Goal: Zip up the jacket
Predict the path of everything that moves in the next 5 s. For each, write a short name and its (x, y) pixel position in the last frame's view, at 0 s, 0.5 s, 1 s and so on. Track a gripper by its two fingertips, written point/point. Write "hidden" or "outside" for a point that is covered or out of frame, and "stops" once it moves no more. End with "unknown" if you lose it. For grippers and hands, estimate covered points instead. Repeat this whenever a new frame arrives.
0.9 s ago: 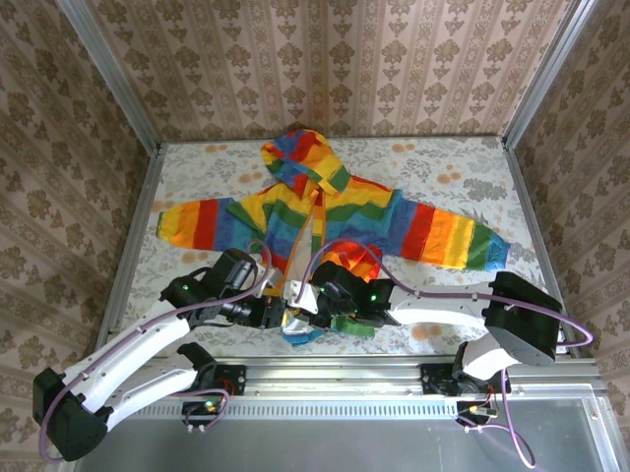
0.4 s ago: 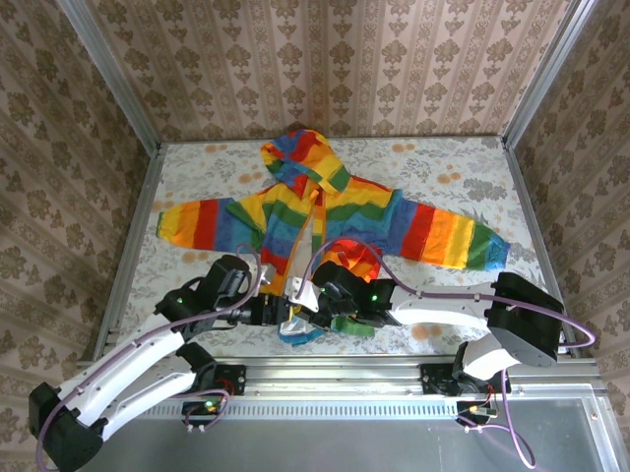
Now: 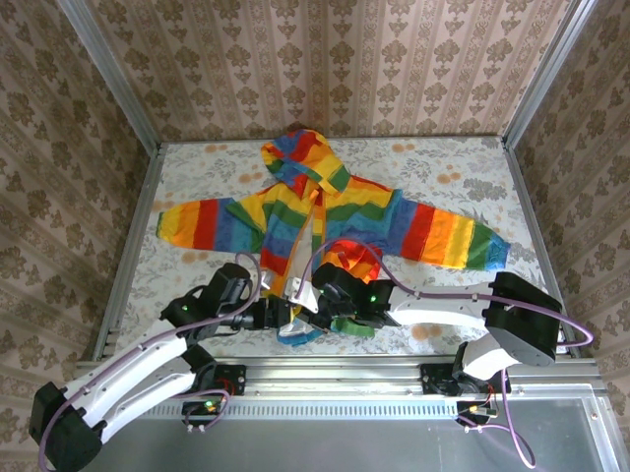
robot's left gripper: (279, 317)/(292, 316) (285, 324)/(285, 324) (280, 324)/(280, 324) (277, 327)/(277, 327) (275, 328)/(275, 328) (275, 329)/(275, 329) (274, 328)/(274, 328) (273, 328)/(273, 328) (272, 326)/(273, 326) (269, 330)/(269, 330) (267, 333)/(267, 333)
robot's right gripper: (296, 311)/(296, 311) (294, 307)/(294, 307) (290, 298)/(290, 298) (295, 282)/(295, 282) (303, 257)/(303, 257) (310, 240)/(310, 240) (320, 225)/(320, 225) (330, 209)/(330, 209) (334, 200)/(334, 200) (338, 190)/(338, 190) (341, 181)/(341, 181)

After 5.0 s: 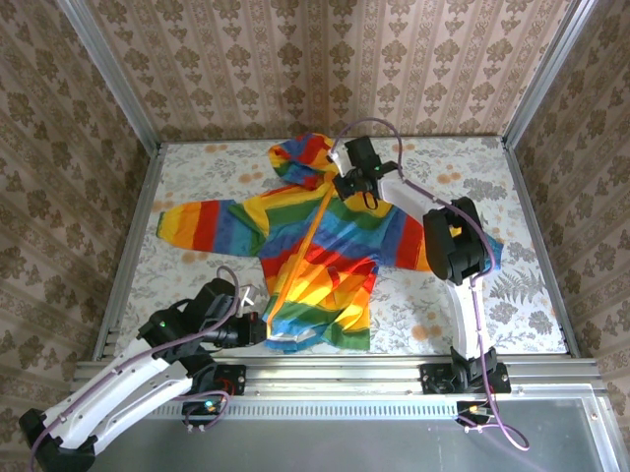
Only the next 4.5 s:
robot's left gripper: (267, 333)/(267, 333) (270, 328)/(270, 328) (275, 321)/(275, 321) (232, 313)/(249, 306) (209, 280)/(234, 271) (193, 241)/(231, 238) (179, 249)/(216, 244) (184, 242)/(218, 237) (191, 228)/(224, 227) (192, 224)/(225, 224)
robot's right gripper: (340, 181)/(340, 181) (339, 168)/(339, 168) (341, 158)/(341, 158) (353, 155)/(368, 148) (363, 164)/(396, 151) (413, 220)/(451, 214) (436, 233)/(473, 236) (425, 223)/(459, 224) (422, 215)/(455, 216) (421, 217)/(454, 217)

